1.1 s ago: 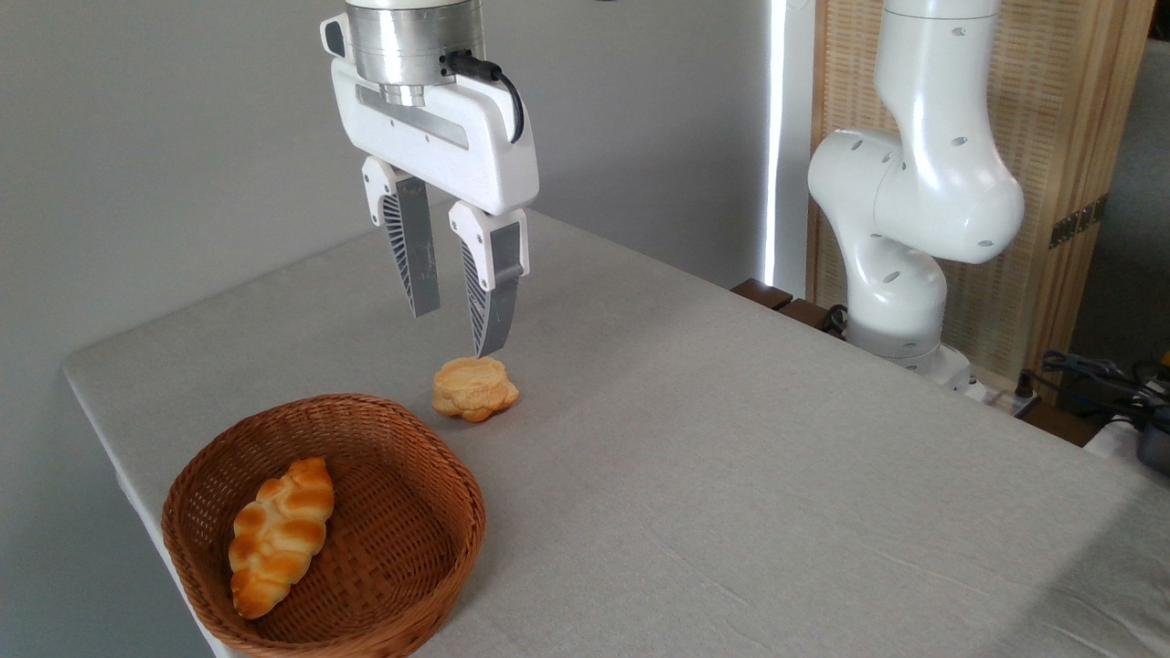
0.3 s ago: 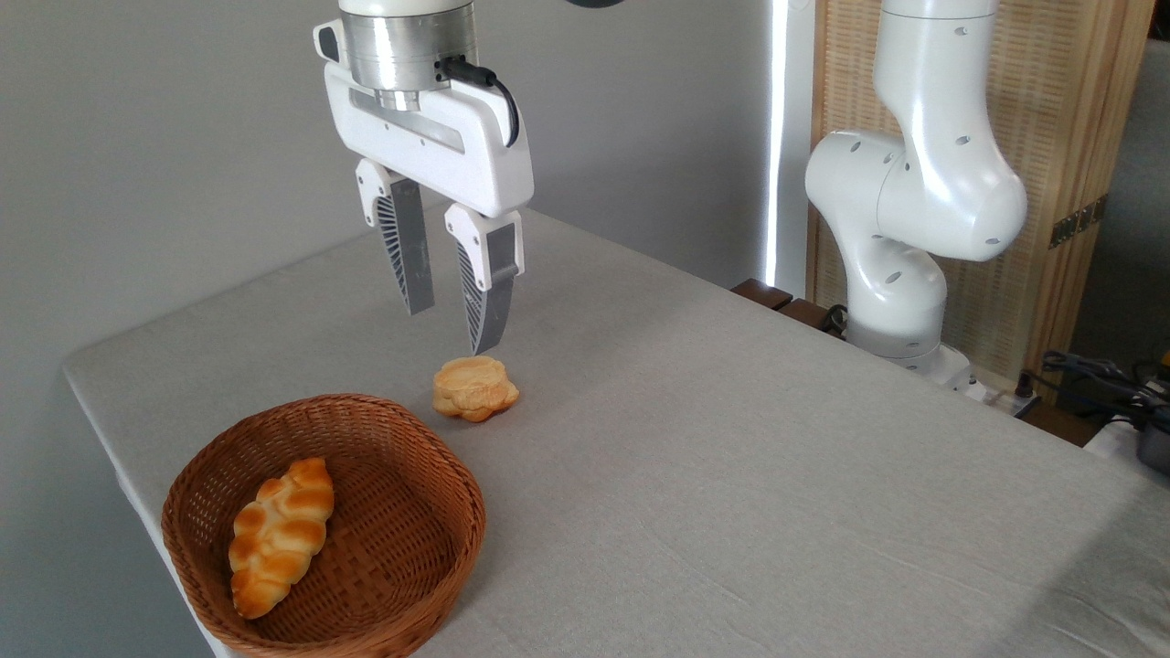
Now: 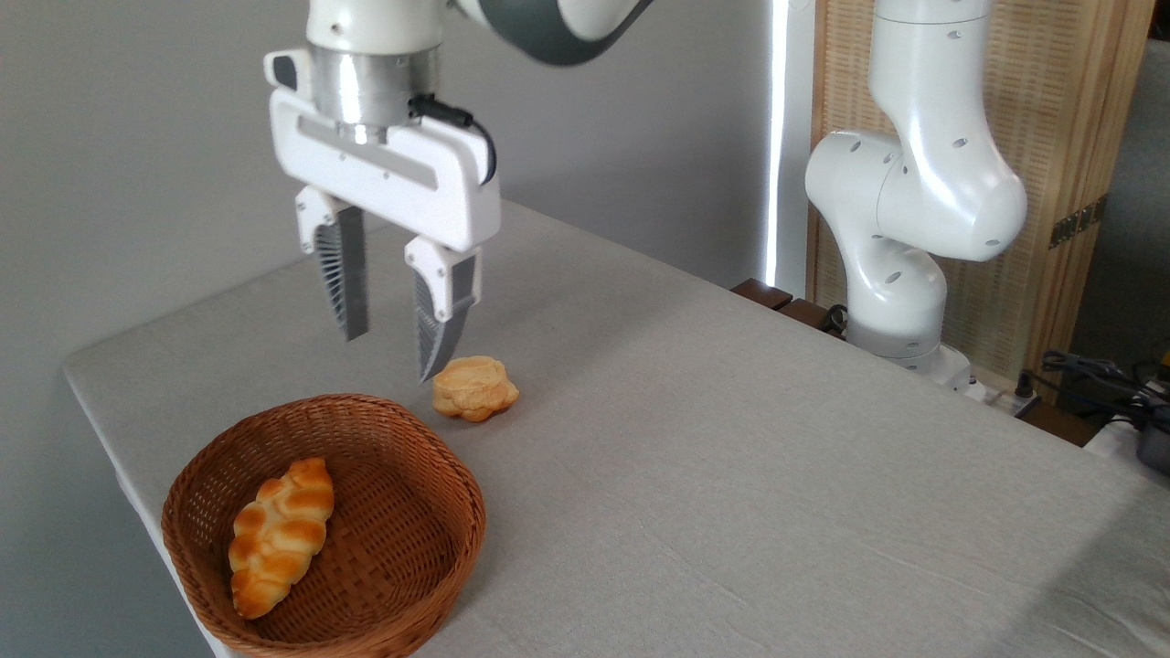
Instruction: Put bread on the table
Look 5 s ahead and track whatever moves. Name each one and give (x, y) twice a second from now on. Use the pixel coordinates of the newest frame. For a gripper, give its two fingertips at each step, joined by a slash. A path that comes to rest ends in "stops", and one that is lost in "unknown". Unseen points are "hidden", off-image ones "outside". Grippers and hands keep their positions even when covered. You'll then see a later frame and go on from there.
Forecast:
braided bread loaf: (282, 536) (282, 536) (279, 536) (274, 537) (270, 537) (278, 536) (291, 534) (320, 447) (419, 422) (536, 413) (534, 417)
robot gripper: (355, 338)/(430, 380) (273, 393)/(358, 429) (248, 433)/(332, 464) (242, 472)/(323, 496) (235, 511)/(313, 529) (253, 512)/(316, 527) (276, 503)/(324, 517) (303, 413)/(356, 429) (403, 390)/(450, 410) (521, 384)/(559, 408) (514, 384)/(561, 413)

